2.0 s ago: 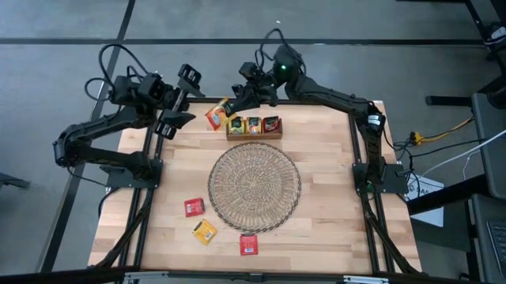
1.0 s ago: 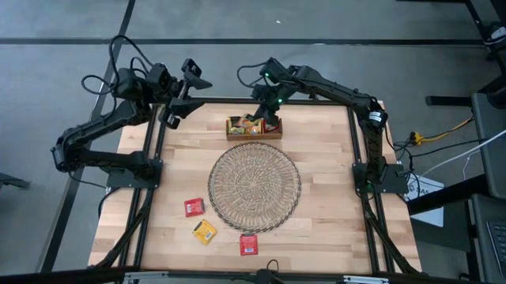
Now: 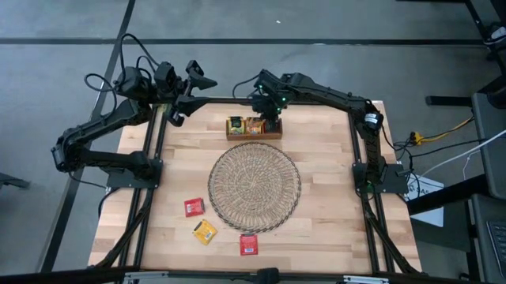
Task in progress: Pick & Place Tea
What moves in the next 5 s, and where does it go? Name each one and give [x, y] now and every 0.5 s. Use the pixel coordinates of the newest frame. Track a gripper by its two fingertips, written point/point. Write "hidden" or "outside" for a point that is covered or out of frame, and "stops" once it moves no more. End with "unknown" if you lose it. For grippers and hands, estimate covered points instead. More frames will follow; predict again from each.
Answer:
robot's left gripper: [216, 84]/[210, 98] [217, 84]/[210, 98] [217, 84]/[210, 98] [217, 84]/[210, 98] [217, 84]/[210, 98] [217, 85]/[210, 99] [219, 97]/[214, 108] [214, 127]/[214, 135] [196, 167]/[198, 175] [195, 184]/[197, 195] [195, 194]/[197, 206]
robot's right gripper: [261, 118]/[261, 118] [260, 123]/[260, 123] [259, 124]/[259, 124] [258, 121]/[258, 121] [258, 121]/[258, 119] [254, 130]/[254, 127] [256, 128]/[255, 125] [270, 129]/[269, 126] [268, 144]/[267, 141] [271, 155]/[270, 152] [271, 156]/[271, 153]

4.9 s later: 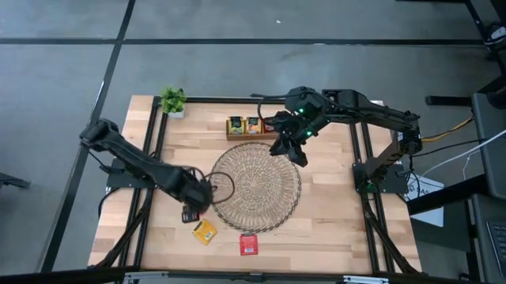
red tea bag: [195, 207] [195, 207] [195, 207] [195, 207] [195, 207] [203, 197] [211, 188] [233, 164] [235, 156] [237, 149] [239, 143]
robot's left gripper: [194, 194]/[196, 207] [200, 196]/[202, 208] [200, 198]/[200, 210] [198, 193]/[198, 205] [199, 196]/[199, 208] [199, 201]/[199, 202] [209, 189]/[209, 189] [239, 157]/[239, 157] [239, 142]/[239, 142] [240, 137]/[240, 137] [247, 136]/[247, 136]
robot's right gripper: [271, 156]/[271, 153] [274, 157]/[273, 154] [280, 161]/[280, 157] [282, 159]/[282, 156] [282, 157]/[281, 153] [281, 157]/[281, 153] [279, 154]/[279, 151] [273, 143]/[272, 139] [261, 128]/[260, 124] [257, 128]/[253, 116] [255, 133]/[249, 121]

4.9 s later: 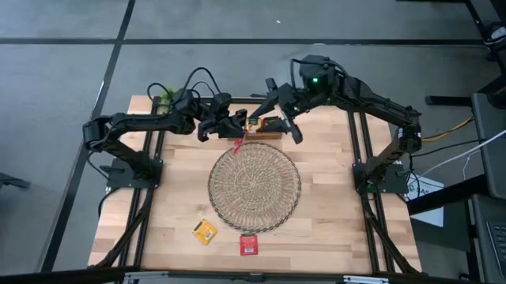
red tea bag: [239, 143] [239, 143] [240, 143] [242, 141] [245, 138] [252, 131] [263, 123] [271, 121] stops
robot's left gripper: [246, 136]/[246, 136] [247, 136]/[247, 136] [247, 136]/[247, 136] [247, 136]/[247, 136] [247, 141]/[242, 141] [241, 149]/[231, 150] [241, 146]/[232, 147] [242, 145]/[232, 147] [243, 143]/[234, 145] stops
robot's right gripper: [257, 132]/[251, 119] [252, 138]/[246, 127] [250, 139]/[244, 130] [246, 135]/[245, 134] [247, 133]/[247, 133] [259, 119]/[259, 119] [264, 117]/[264, 117] [268, 110]/[268, 110] [267, 114]/[267, 114] stops

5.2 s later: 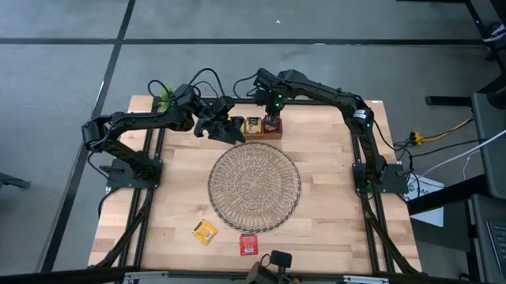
robot's left gripper: [245, 142]/[236, 143] [245, 142]/[236, 143] [245, 141]/[236, 142] [245, 141]/[236, 142] [245, 141]/[237, 142] [246, 139]/[238, 141] [253, 121]/[245, 125] stops
robot's right gripper: [269, 114]/[269, 114] [268, 114]/[268, 114] [268, 114]/[269, 113] [270, 116]/[271, 112] [274, 117]/[275, 114] [278, 115]/[278, 112] [284, 111]/[285, 107] [282, 125]/[284, 122] stops

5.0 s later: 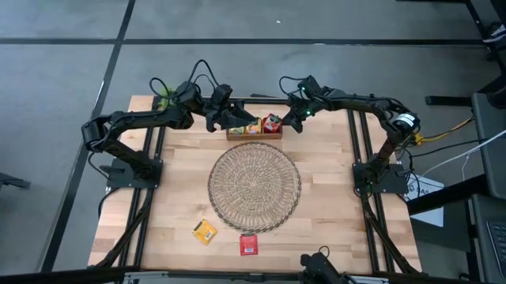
robot's left gripper: [255, 120]/[249, 124] [255, 120]/[249, 124] [255, 120]/[249, 124] [255, 119]/[249, 123] [255, 120]/[249, 124] [255, 119]/[249, 124] [255, 120]/[249, 123] [254, 128]/[246, 132] [235, 138]/[235, 144] [216, 166]/[216, 174] [192, 205]/[190, 215]
robot's right gripper: [281, 124]/[282, 121] [281, 124]/[281, 121] [279, 125]/[280, 122] [270, 133]/[270, 129] [268, 130]/[268, 130] [267, 128]/[267, 128] [266, 126]/[266, 126] [268, 140]/[268, 140] [274, 147]/[274, 147] [268, 158]/[268, 158] [264, 164]/[264, 164]

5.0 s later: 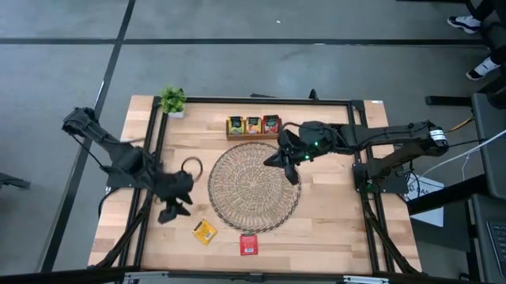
yellow tea bag: [205, 232] [205, 232] [205, 232] [205, 232] [205, 232] [209, 228] [214, 208] [227, 183] [240, 159] [246, 157] [247, 156]
robot's left gripper: [192, 205]/[190, 215] [197, 216]/[195, 227] [204, 218]/[203, 228] [202, 215]/[202, 226] [207, 219]/[207, 223] [209, 224]/[209, 225] [215, 204]/[215, 204] [225, 167]/[225, 167] [232, 158]/[232, 158] [237, 155]/[237, 155] [238, 156]/[238, 156]
robot's right gripper: [264, 164]/[264, 164] [264, 167]/[264, 166] [274, 180]/[274, 180] [276, 188]/[276, 188] [276, 186]/[276, 186] [276, 186]/[276, 186] [275, 186]/[275, 186] [264, 177]/[264, 176] [262, 164]/[261, 156] [260, 164]/[259, 156] [255, 162]/[254, 154]

